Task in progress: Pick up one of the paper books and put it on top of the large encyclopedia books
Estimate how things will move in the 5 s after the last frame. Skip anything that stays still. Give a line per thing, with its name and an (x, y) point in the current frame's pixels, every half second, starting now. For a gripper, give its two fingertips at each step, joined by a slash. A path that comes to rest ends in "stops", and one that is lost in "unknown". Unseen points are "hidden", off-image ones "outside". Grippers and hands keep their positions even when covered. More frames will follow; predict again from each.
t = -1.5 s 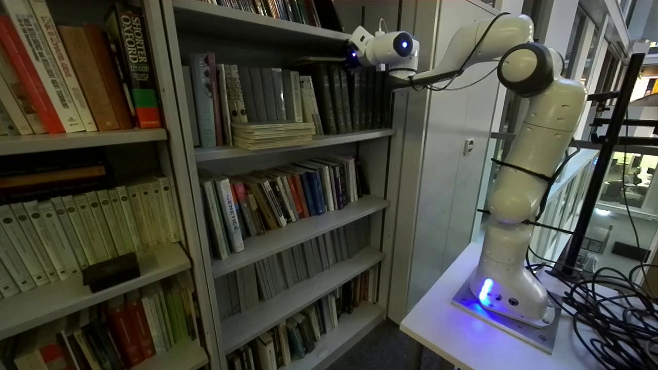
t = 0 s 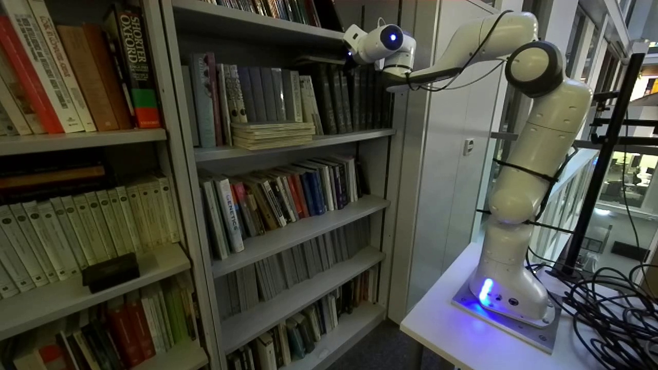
gripper: (339, 57)/(340, 64) (342, 52)/(342, 56) (344, 51)/(344, 55) (345, 51)/(345, 55) (345, 51)/(345, 55) (344, 51)/(346, 62) (343, 49)/(344, 64) (348, 27)/(348, 31) (353, 15)/(353, 16) (349, 38)/(349, 38) (350, 49)/(350, 50)

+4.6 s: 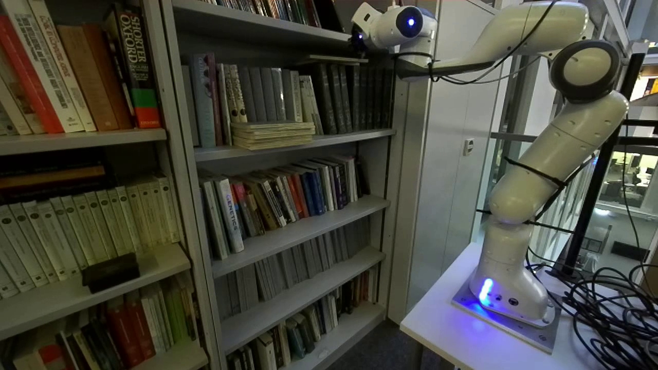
gripper: (349, 41)/(349, 42) (351, 50)/(351, 50) (353, 52)/(353, 53) (353, 54)/(353, 54) (352, 58)/(353, 58) (353, 58)/(353, 59) (350, 55)/(350, 55) (349, 55)/(349, 55) (350, 54)/(350, 54) (352, 57)/(352, 57) (354, 66)/(354, 66)

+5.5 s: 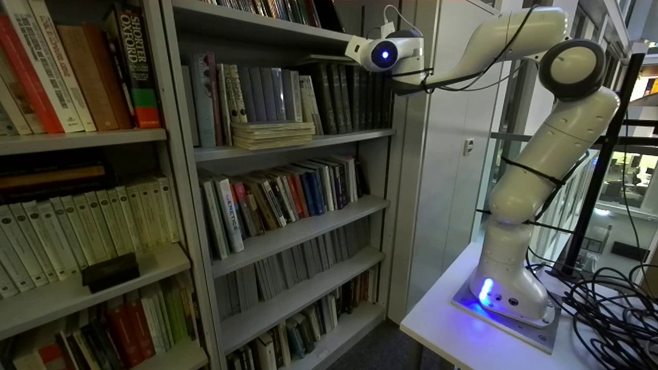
gripper: (361, 57)/(361, 57) (364, 47)/(364, 47) (354, 46)/(355, 46) (351, 50)/(351, 50) (353, 55)/(353, 55) (354, 59)/(354, 59) (353, 58)/(353, 58) (349, 55)/(349, 55) (347, 51)/(347, 51) (348, 53)/(349, 53) (351, 58)/(352, 58)

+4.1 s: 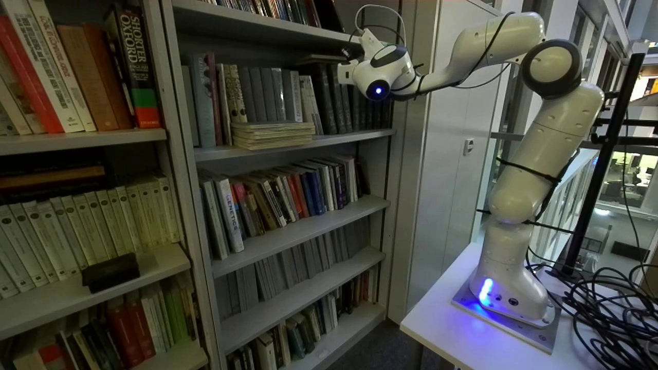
gripper: (347, 51)/(347, 52) (349, 54)/(349, 54) (352, 59)/(352, 59) (353, 60)/(354, 61) (353, 61)/(353, 61) (350, 59)/(351, 59) (349, 56)/(349, 56) (349, 53)/(349, 53) (351, 52)/(351, 53) (348, 60)/(348, 60) (346, 65)/(346, 65)

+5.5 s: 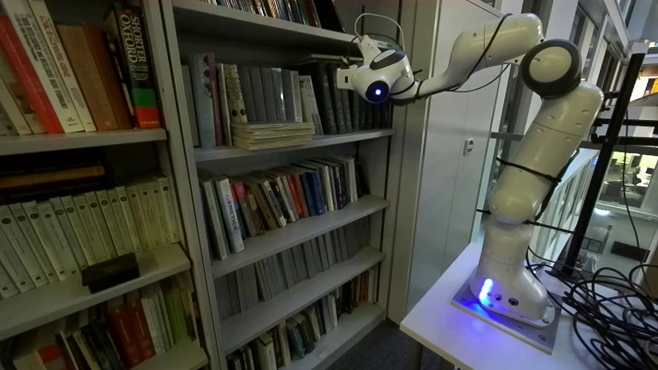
gripper: (346, 61)/(346, 61) (344, 55)/(344, 55) (342, 53)/(343, 53) (342, 53)/(342, 53) (344, 51)/(344, 51) (346, 56)/(346, 56) (341, 56)/(342, 56) (340, 54)/(340, 54) (336, 51)/(336, 51) stops

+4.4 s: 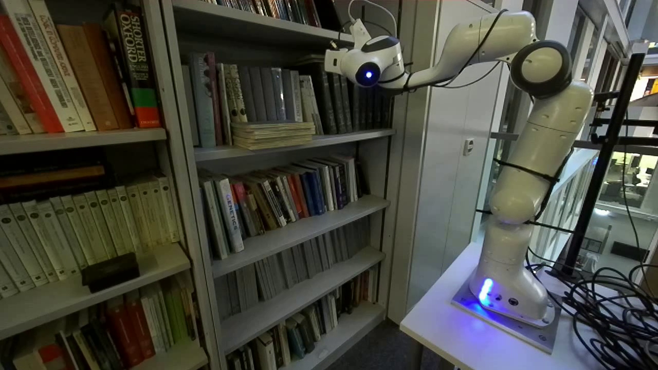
gripper: (334, 49)/(334, 50) (332, 51)/(332, 51) (330, 52)/(331, 53) (331, 54)/(331, 54) (329, 56)/(330, 56) (329, 55)/(329, 55) (330, 55)/(330, 55) (330, 58)/(330, 58) (329, 60)/(329, 60) (337, 70)/(337, 70) (352, 108)/(352, 108)

